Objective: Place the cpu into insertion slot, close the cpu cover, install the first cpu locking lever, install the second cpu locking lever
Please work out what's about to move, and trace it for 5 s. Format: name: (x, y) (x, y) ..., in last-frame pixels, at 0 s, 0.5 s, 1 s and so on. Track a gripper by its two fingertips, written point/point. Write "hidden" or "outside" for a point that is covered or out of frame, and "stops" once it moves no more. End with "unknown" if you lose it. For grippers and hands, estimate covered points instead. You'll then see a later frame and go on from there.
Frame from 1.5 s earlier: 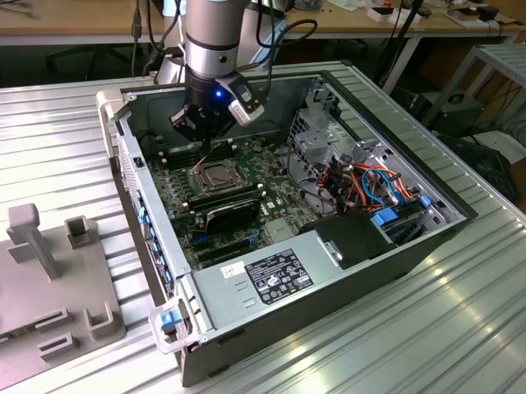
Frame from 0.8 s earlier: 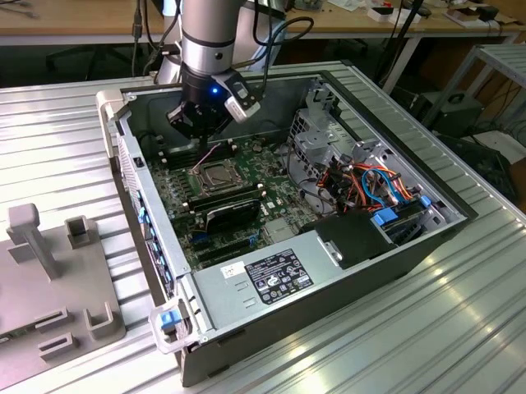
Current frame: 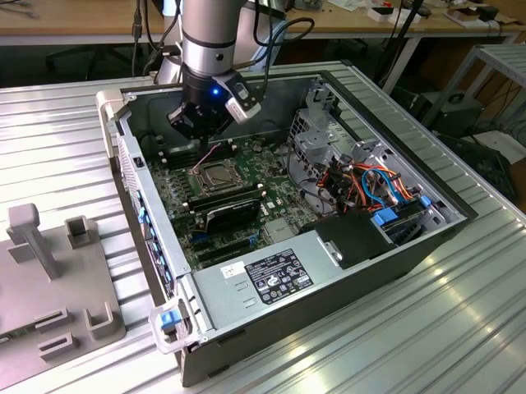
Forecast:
gripper: (203, 148)/(203, 148) (204, 149)/(204, 149) (206, 149)/(206, 149) (208, 150)/(208, 150) (215, 151)/(215, 152) (220, 152)/(220, 152) stops

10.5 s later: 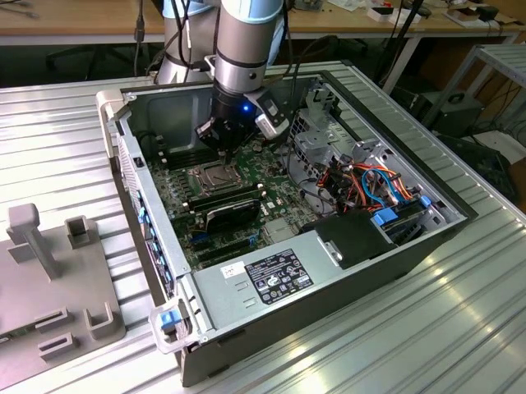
gripper: (227, 159)/(227, 159) (228, 156)/(228, 156) (230, 146)/(230, 146) (232, 144)/(231, 144) (232, 144)/(231, 144) (232, 145)/(232, 145) (234, 148)/(234, 148) stops

